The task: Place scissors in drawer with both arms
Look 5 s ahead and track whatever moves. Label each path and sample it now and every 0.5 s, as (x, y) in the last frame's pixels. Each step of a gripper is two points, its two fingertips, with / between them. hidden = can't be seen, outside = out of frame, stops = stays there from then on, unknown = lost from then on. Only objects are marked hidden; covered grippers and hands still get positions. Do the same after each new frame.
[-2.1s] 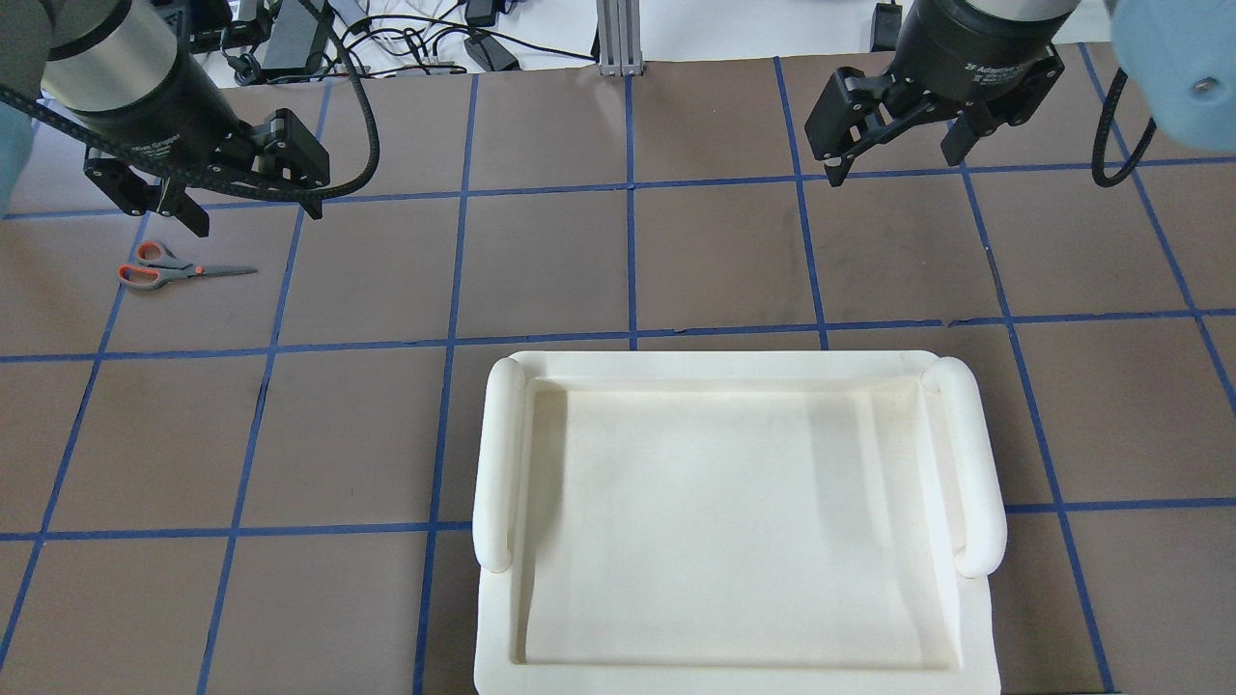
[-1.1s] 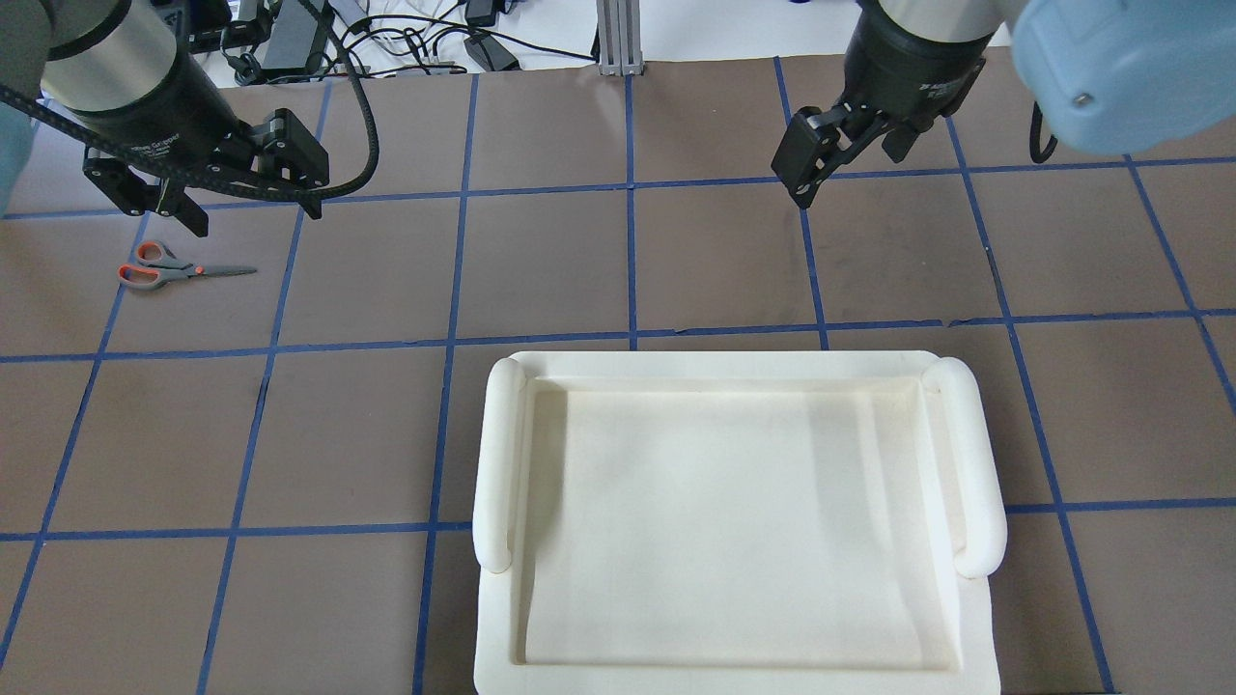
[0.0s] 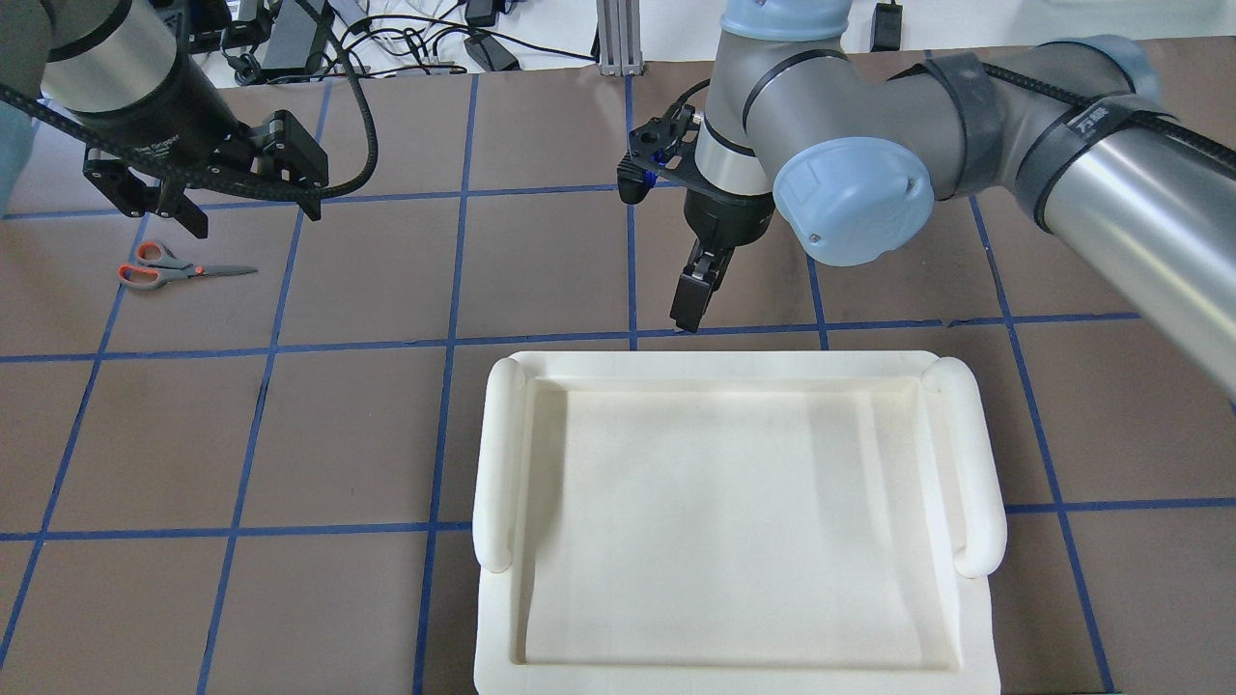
robot's right gripper: (689, 324)/(720, 265) (703, 346)/(720, 283) (712, 369)/(724, 308) (713, 371)/(725, 309) (714, 375)/(726, 314) (715, 379)/(727, 318) (713, 381)/(725, 321) (709, 381)/(720, 321) (707, 378)/(717, 318) (703, 365)/(713, 304) (699, 351)/(710, 291)

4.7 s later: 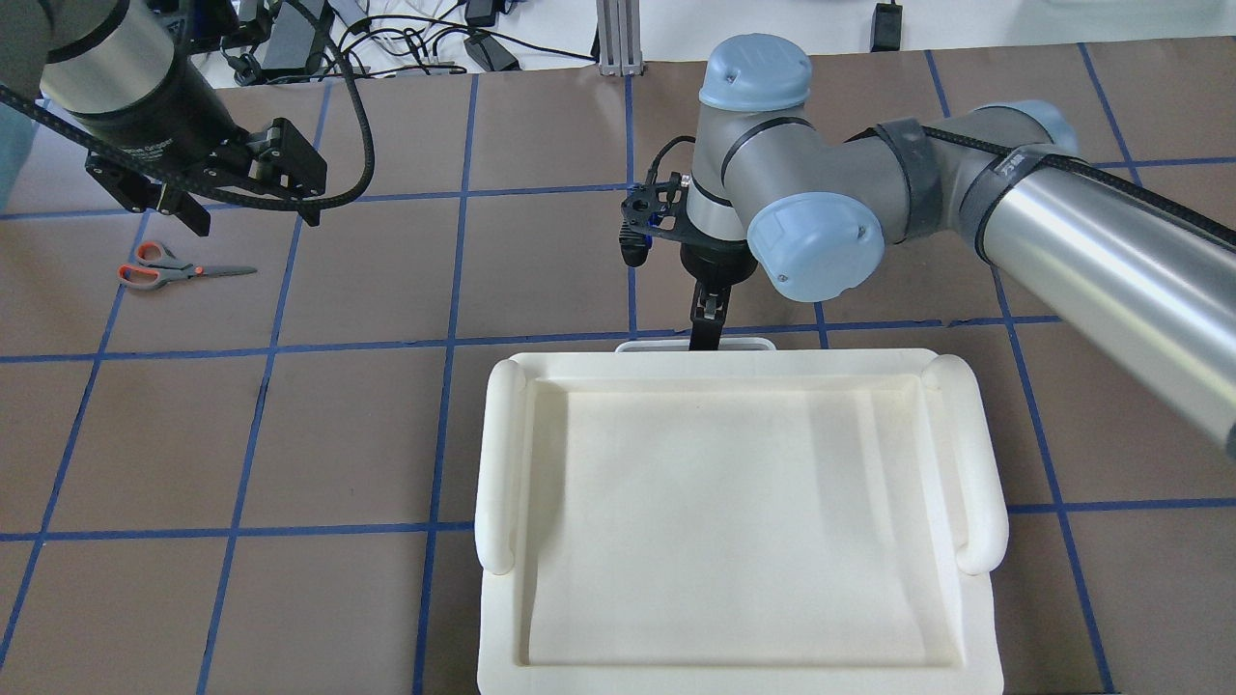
wooden drawer with white handle: (701, 454) (701, 436) (701, 419) (702, 401) (704, 383) (704, 372) (703, 362) stops
robot's left gripper: (213, 227)/(313, 217) (214, 228)/(314, 218) (212, 228)/(313, 218) (212, 227)/(312, 218) (212, 227)/(312, 218) (212, 227)/(312, 218) (212, 227)/(313, 218) (212, 227)/(312, 218) (211, 228)/(312, 218) (207, 224)/(307, 217) (155, 225)/(250, 216)
robot's right gripper: (701, 360)/(711, 300) (697, 340)/(709, 280) (695, 322)/(706, 264) (696, 295)/(709, 238) (704, 277)/(716, 220) (704, 274)/(716, 218) (708, 255)/(720, 198) (710, 246)/(722, 188) (731, 228)/(744, 170) (750, 264)/(762, 211) (767, 267)/(780, 213)

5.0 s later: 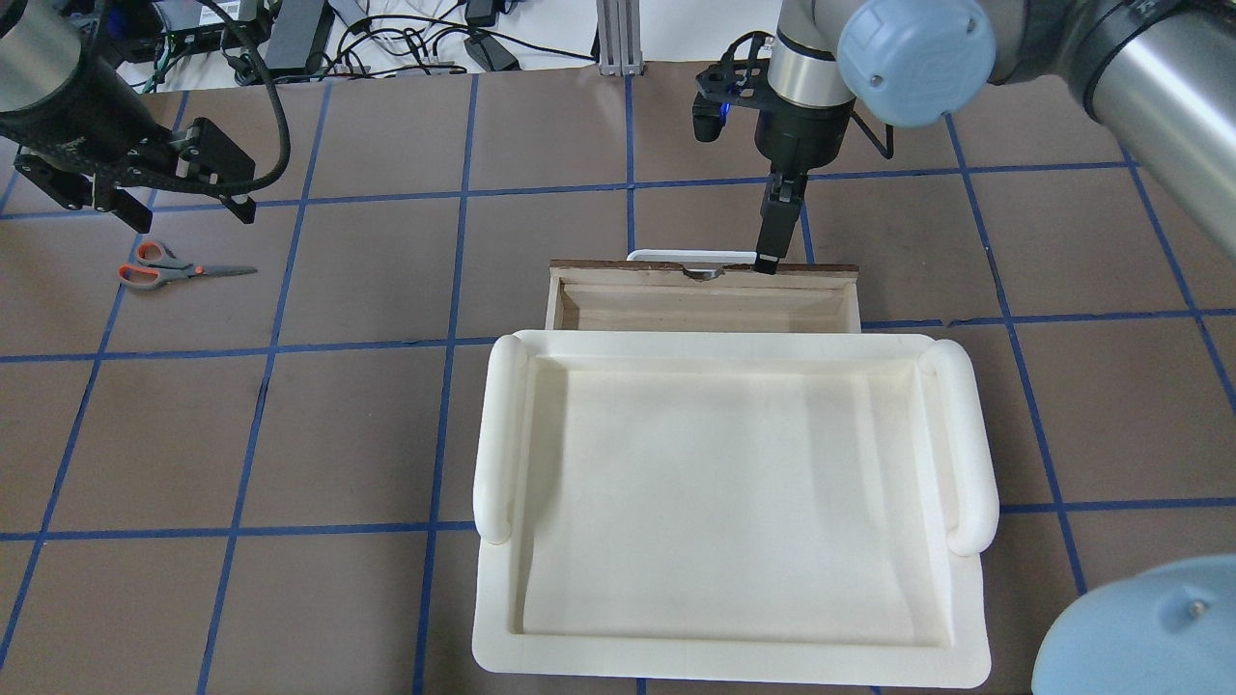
robot's left gripper: (155, 225)/(251, 216) (123, 232)/(210, 233) (81, 262)/(135, 291) (79, 242)/(96, 297) (111, 242)/(103, 302) (142, 231)/(126, 290) (160, 238)/(144, 294) (175, 249)/(159, 302) (185, 258)/(170, 305) (190, 260)/(178, 297) (187, 264)/(180, 285)
robot's right gripper: (766, 269)/(779, 215) (840, 170)/(875, 111) (878, 99)/(975, 76) (897, 83)/(1011, 92) (888, 73)/(1000, 99) (884, 77)/(992, 108) stops

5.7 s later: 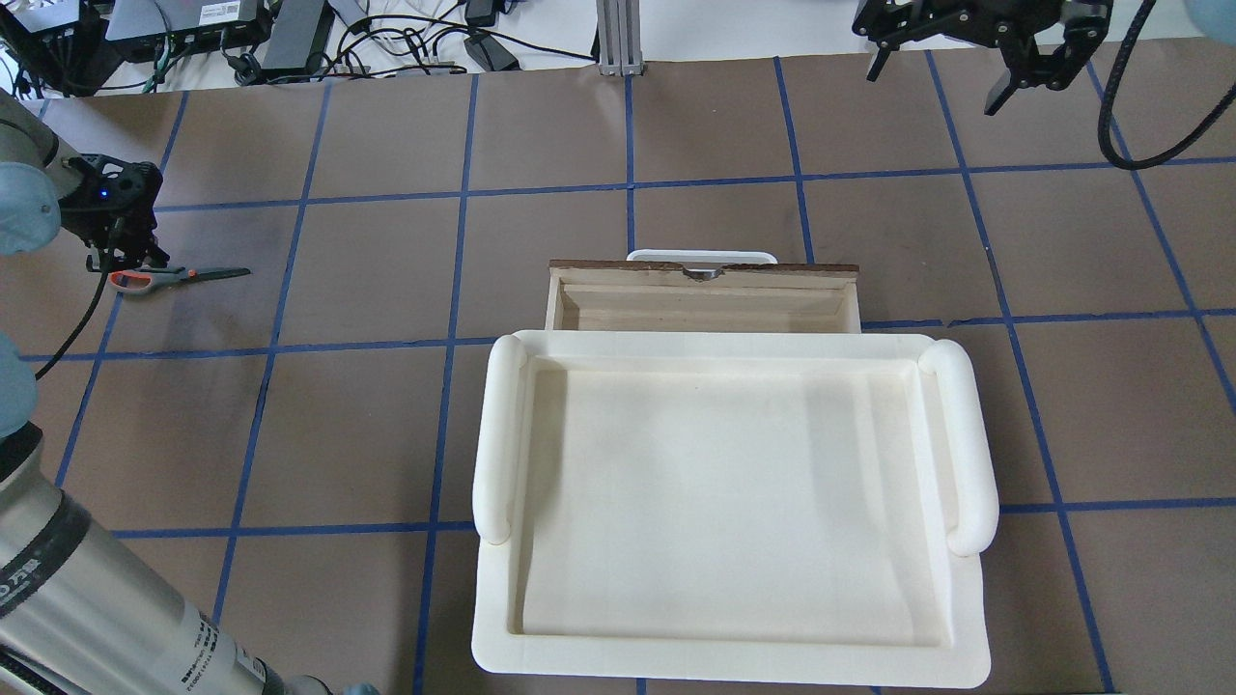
orange-handled scissors: (172, 272) (172, 272) (172, 272) (172, 272) (172, 272) (174, 276) (176, 281) (167, 285) (153, 276) (135, 248) (142, 213)
robot's left gripper: (164, 259)/(162, 264) (175, 253)/(165, 282) (178, 247)/(161, 294) (182, 255)/(166, 301) (182, 261)/(168, 299) (176, 265)/(165, 301) (178, 270)/(167, 300) (176, 276)/(170, 295) (163, 266)/(157, 285) (138, 243)/(131, 264) (147, 204)/(142, 227)

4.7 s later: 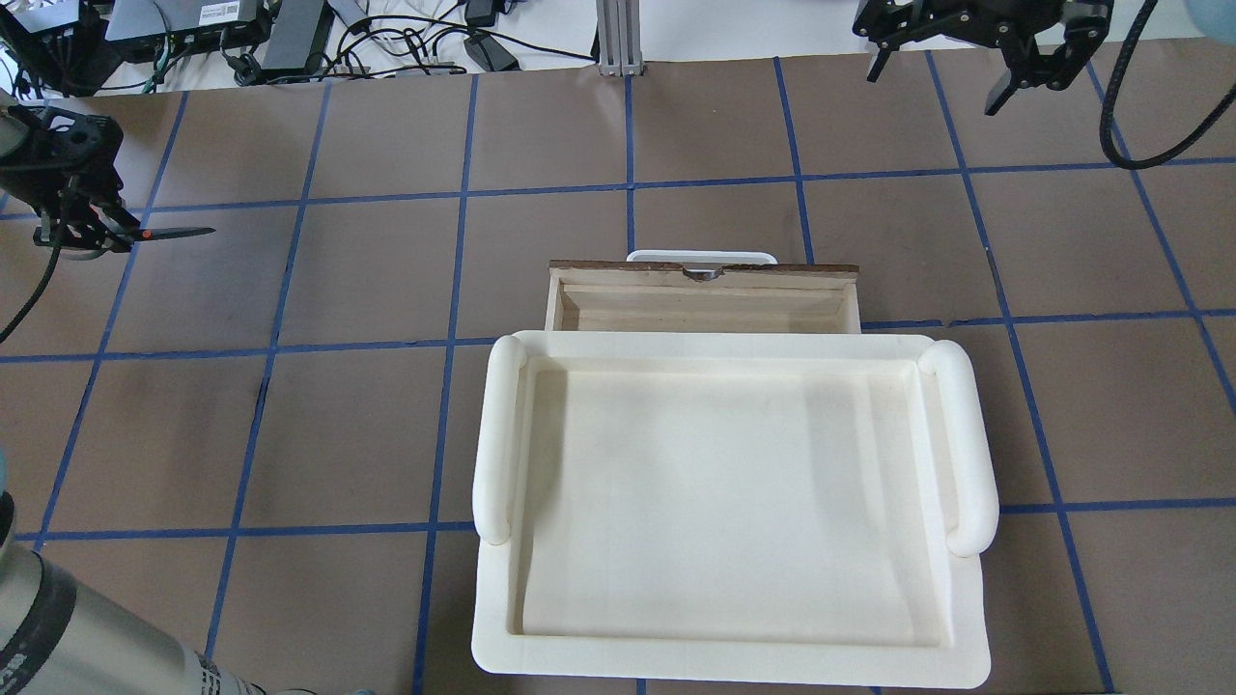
orange-handled scissors: (127, 236) (166, 200) (267, 187) (402, 212) (537, 237) (595, 253) (642, 273) (666, 291) (676, 305) (681, 317) (682, 324)
robot's left gripper: (134, 226)/(127, 248) (170, 190)/(166, 214) (276, 176)/(277, 201) (428, 188)/(424, 215) (551, 226)/(545, 254) (597, 246)/(595, 273) (644, 263)/(646, 290) (669, 285)/(672, 310) (674, 297)/(677, 322) (679, 308)/(682, 332) (681, 315)/(684, 340)

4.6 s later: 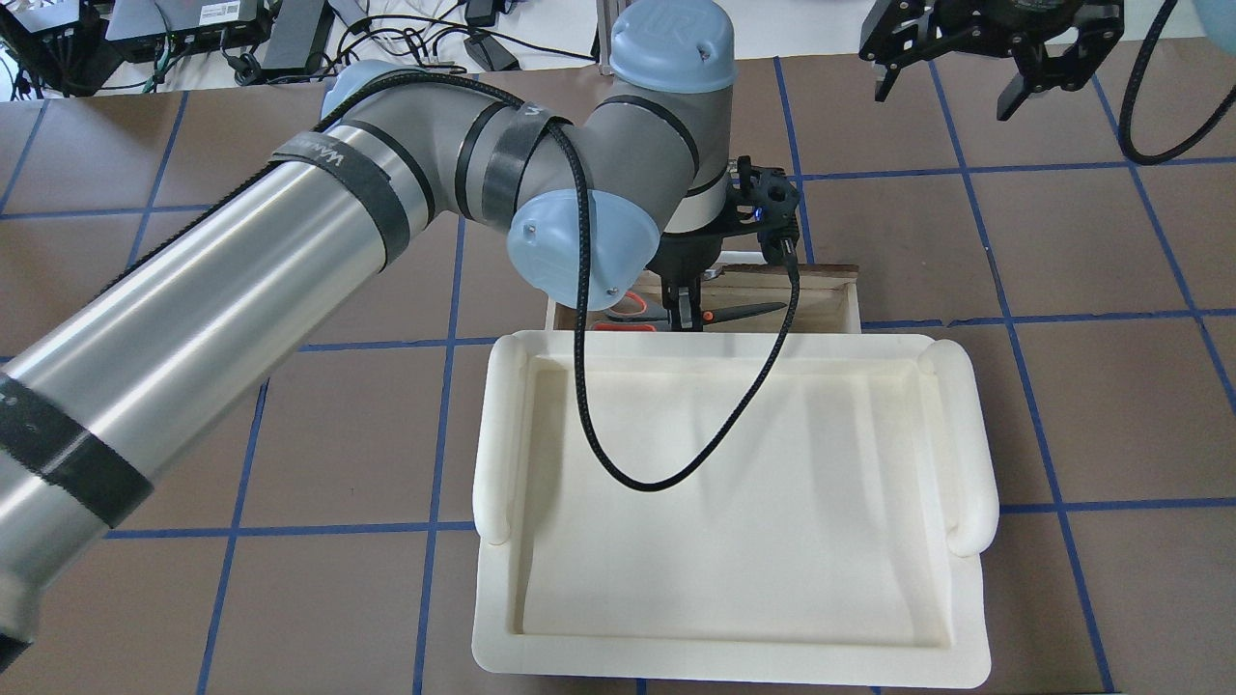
orange-handled scissors: (682, 319) (683, 325) (683, 331) (679, 337) stops
robot's left gripper: (680, 309)/(683, 334) (680, 316)/(684, 340) (677, 300)/(684, 350) (676, 290)/(685, 353) (658, 266)/(670, 335) (518, 195)/(541, 262) (316, 146)/(362, 195) (243, 138)/(331, 140) (203, 170)/(305, 153) (207, 193)/(316, 173) (215, 202)/(323, 181)

